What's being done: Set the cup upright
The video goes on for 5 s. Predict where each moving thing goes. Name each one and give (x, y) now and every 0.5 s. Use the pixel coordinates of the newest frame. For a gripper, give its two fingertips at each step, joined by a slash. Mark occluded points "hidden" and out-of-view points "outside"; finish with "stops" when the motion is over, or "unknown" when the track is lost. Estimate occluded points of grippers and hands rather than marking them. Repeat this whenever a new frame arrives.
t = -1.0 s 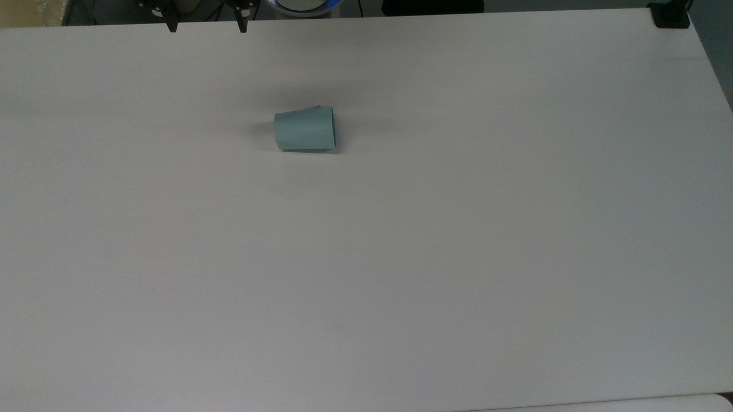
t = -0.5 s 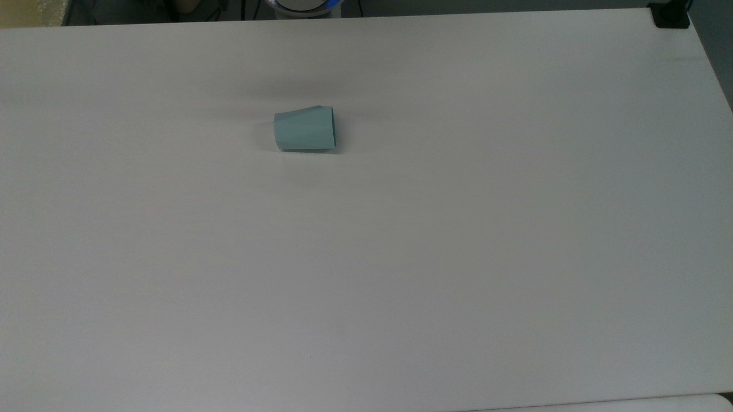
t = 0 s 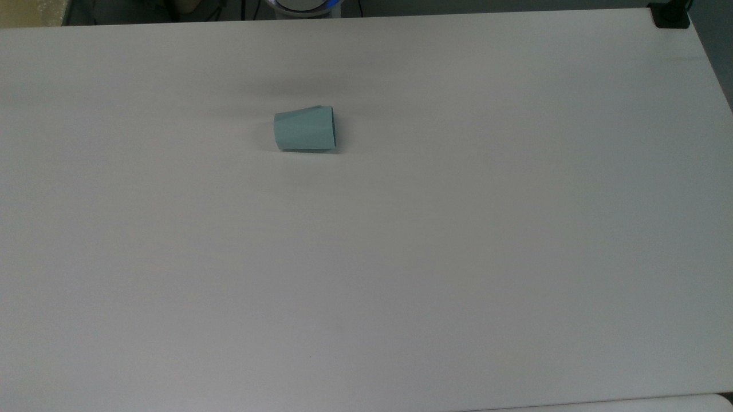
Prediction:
black two-finger gripper: outside outside (303, 13)/(366, 2) (332, 33)/(394, 22) (336, 66)/(391, 74) (334, 99)/(378, 118) (317, 110)/(355, 131) (311, 112)/(348, 133) (308, 117)/(340, 135) (306, 123)/(329, 134) (309, 122)/(320, 127)

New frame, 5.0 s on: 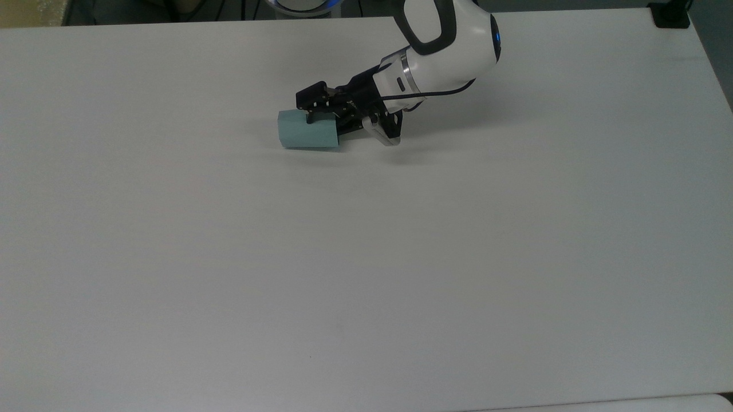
teal hexagonal cup: (309, 127) (311, 127) (308, 129) (309, 135) (323, 131) (343, 140) (340, 147) (342, 162) (342, 168) (345, 176) (347, 180)
black two-finger gripper: (309, 122)/(320, 127) (316, 121)/(319, 125) (313, 123)/(316, 126) (312, 127)/(315, 130) (323, 121)/(327, 124) (337, 128)/(342, 129) (332, 142)/(337, 140) (329, 158)/(334, 155) (326, 164)/(332, 160) (313, 162)/(335, 165) (299, 158)/(341, 163)

